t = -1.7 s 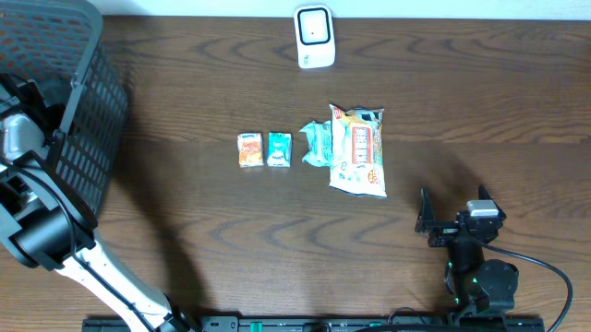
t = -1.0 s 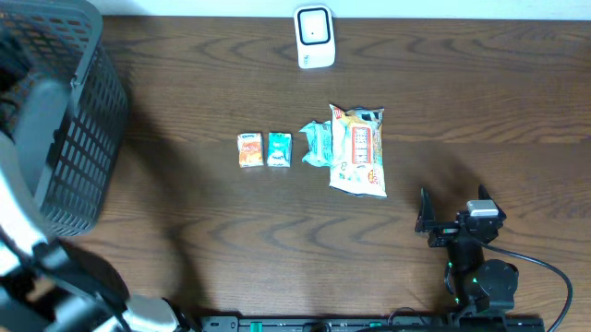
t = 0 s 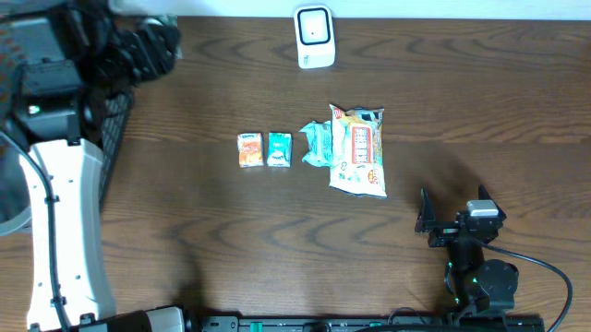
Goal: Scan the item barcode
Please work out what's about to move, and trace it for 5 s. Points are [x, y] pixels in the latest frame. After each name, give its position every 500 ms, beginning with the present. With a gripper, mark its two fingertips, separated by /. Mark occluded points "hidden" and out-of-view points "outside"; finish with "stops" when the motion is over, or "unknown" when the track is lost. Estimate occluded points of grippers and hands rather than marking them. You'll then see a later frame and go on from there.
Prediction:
small dark packet with white round logo: [162, 35] [205, 88] [231, 137] [228, 159] [222, 152] stops
robot's left gripper: [150, 42]/[178, 37] [199, 87]/[227, 87] [220, 142]/[248, 144] [213, 159]/[240, 161] [208, 139]/[234, 140] [203, 145]/[228, 145] [202, 146]/[236, 146] [184, 121]/[225, 118] [162, 177]/[207, 170] [153, 211]/[198, 199] [153, 230]/[199, 213]

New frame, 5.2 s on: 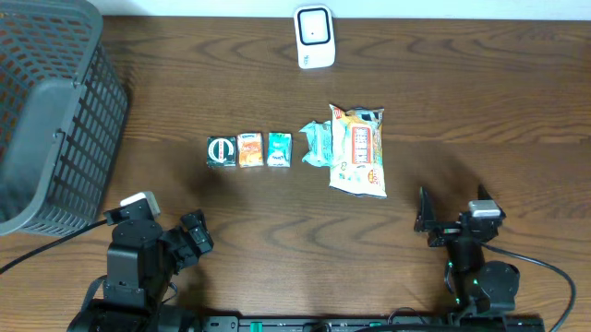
robot's right gripper: [423, 188]/[473, 184] [403, 199]/[435, 180] [420, 220]/[452, 181] [422, 186]/[475, 156] [405, 140]/[452, 122] [379, 153]/[412, 136] [374, 157]/[403, 148] [374, 148]/[403, 154] [338, 147]/[375, 146] [332, 144]/[373, 143] [344, 135]/[352, 134]

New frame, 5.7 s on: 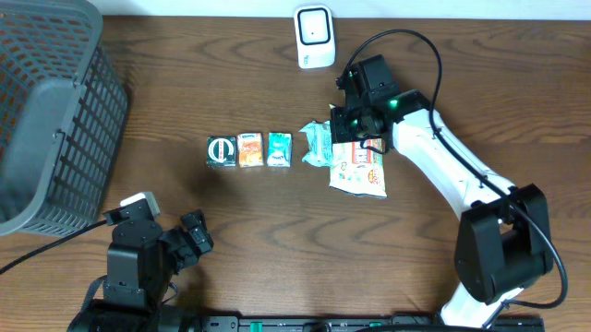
small dark packet with white round logo: [222, 151] [222, 151] [222, 151] [221, 151] [221, 151] [219, 150] [210, 151] stops
small orange tissue pack: [250, 149] [250, 149] [250, 149] [249, 149] [248, 149] [245, 150] [235, 151] stops
small teal tissue pack: [279, 149] [279, 149] [279, 149] [276, 150] [271, 151] [268, 151] [258, 152] stops
crinkled light teal pouch: [318, 144] [318, 144] [311, 146] [302, 149] [291, 152] [287, 151] [278, 151] stops
robot's right gripper: [335, 129]/[335, 129] [332, 133]/[332, 133] [329, 145]/[329, 145] [304, 155]/[304, 155] [309, 146]/[310, 146] [301, 153]/[301, 153] [290, 154]/[291, 154] [314, 138]/[318, 137] [334, 137]/[339, 137] [352, 112]/[391, 110] [361, 140]/[367, 140]

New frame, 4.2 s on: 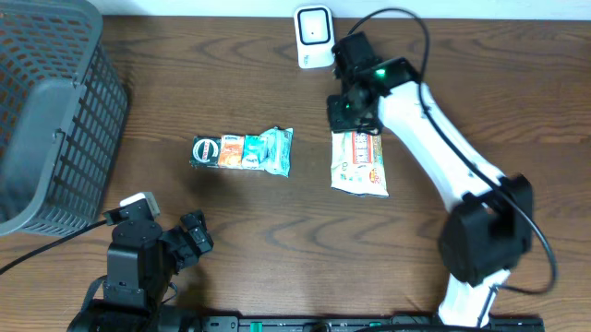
robot's right gripper: [334, 123]/[353, 122] [370, 121]/[379, 121] [361, 153]/[368, 153] [357, 143]/[378, 142] [357, 167]/[380, 166] [352, 181]/[388, 181] [349, 115]/[366, 115] [338, 136]/[372, 134] [347, 143]/[383, 141] [331, 156]/[374, 150] [316, 160]/[357, 146]

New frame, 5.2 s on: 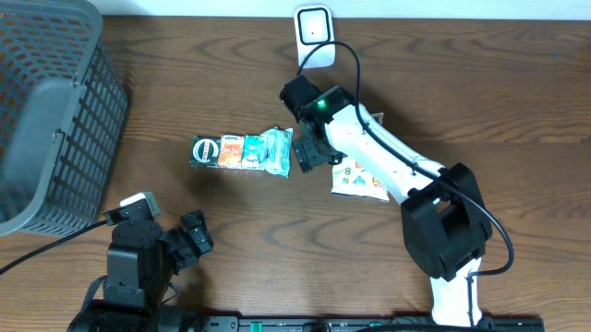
large printed snack bag with white back: [359, 155] [359, 155] [359, 155] [359, 155] [365, 153] [366, 148] [349, 140] [341, 142] [350, 148] [359, 155] [366, 161]
robot's right gripper: [311, 161]/[352, 146] [308, 160]/[347, 145] [320, 156]/[360, 143] [324, 162]/[360, 150] [344, 162]/[368, 154] [372, 155]/[372, 155] [338, 142]/[338, 142] [341, 151]/[341, 151] [384, 138]/[399, 146] [368, 137]/[368, 137] [367, 164]/[367, 164]

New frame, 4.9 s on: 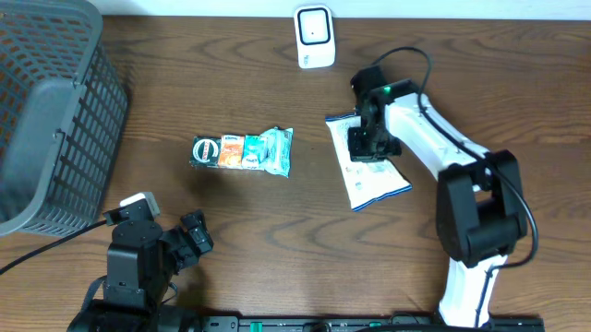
robot's right gripper: [365, 160]/[365, 160] [361, 172]/[393, 171] [368, 187]/[392, 185] [353, 180]/[396, 180] [346, 118]/[373, 118] [349, 141]/[379, 141] [350, 147]/[392, 146] [370, 167]/[380, 167] [357, 176]/[400, 174] [354, 179]/[387, 175] [342, 195]/[373, 189]

